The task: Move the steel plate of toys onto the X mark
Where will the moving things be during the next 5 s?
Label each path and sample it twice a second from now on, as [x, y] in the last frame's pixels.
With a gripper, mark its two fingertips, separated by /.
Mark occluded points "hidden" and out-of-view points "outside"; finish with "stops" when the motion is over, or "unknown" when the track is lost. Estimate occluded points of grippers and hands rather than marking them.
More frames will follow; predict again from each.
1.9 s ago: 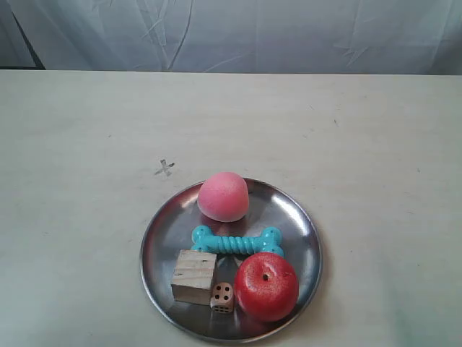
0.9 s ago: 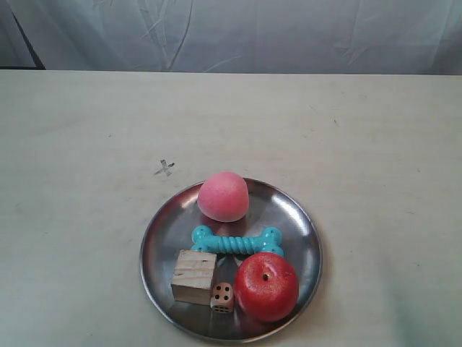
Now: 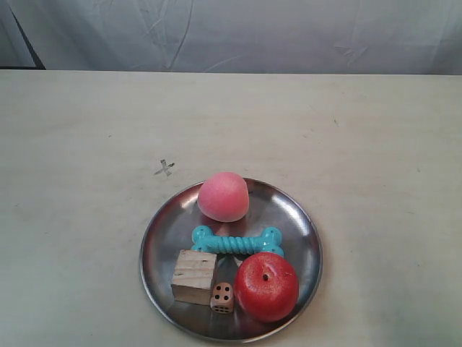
round steel plate of toys: [231, 260] [231, 260] [231, 260] [231, 260] [231, 260] [231, 260] [230, 259] [224, 259] [219, 258] [214, 262] [212, 257]
robot's left gripper: outside outside [22, 125]/[22, 125] [113, 220]/[135, 216] [131, 222]/[153, 218] [148, 228]/[170, 228] [150, 237]/[173, 238] [148, 234]/[171, 237] [151, 230]/[156, 231] [145, 235]/[150, 236] [140, 233]/[144, 234]
robot's right gripper: outside outside [388, 153]/[389, 153] [327, 257]/[361, 275] [308, 256]/[339, 275] [302, 255]/[334, 273] [301, 257]/[333, 276] [275, 266]/[302, 287] [280, 285]/[286, 290] stops

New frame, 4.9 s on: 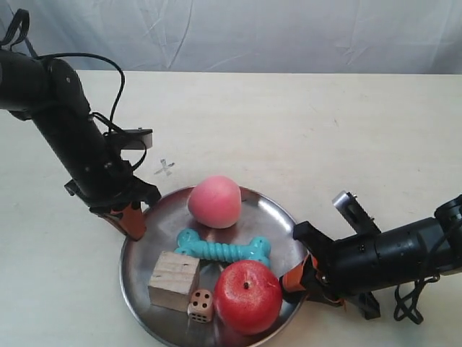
round steel plate of toys: [214, 268] [203, 213] [181, 181] [170, 173] stops
robot's left gripper: [140, 236]/[144, 237] [130, 208]/[136, 210] [109, 164]/[116, 166] [99, 181]/[107, 182] [83, 178]/[106, 179] [42, 124]/[59, 124] outside outside stops
robot's right gripper: [279, 288]/[285, 293] [269, 242]/[274, 247] [238, 162]/[243, 166] [230, 171]/[236, 174] [227, 168]/[245, 177] [287, 134]/[299, 136] outside [402, 206]/[402, 206] outside outside outside

